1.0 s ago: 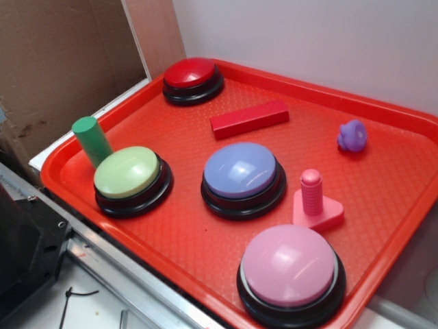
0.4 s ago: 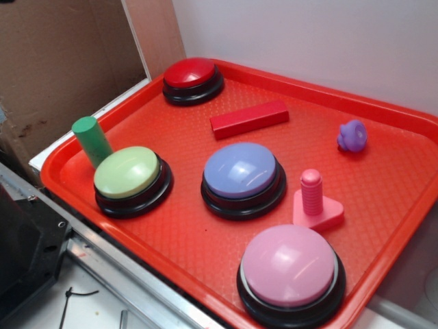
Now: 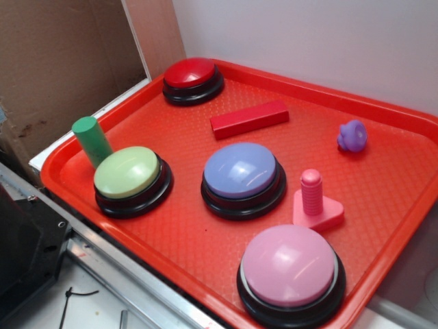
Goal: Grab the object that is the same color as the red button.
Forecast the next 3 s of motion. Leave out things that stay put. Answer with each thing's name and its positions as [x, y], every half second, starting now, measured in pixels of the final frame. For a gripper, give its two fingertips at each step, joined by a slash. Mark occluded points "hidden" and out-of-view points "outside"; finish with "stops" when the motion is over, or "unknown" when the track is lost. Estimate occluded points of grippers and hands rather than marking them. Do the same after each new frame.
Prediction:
robot's right gripper: outside outside [189, 41]/[203, 65] [188, 78]/[200, 105] [202, 96]/[214, 119] [208, 118]/[219, 143] [207, 122]/[218, 140]

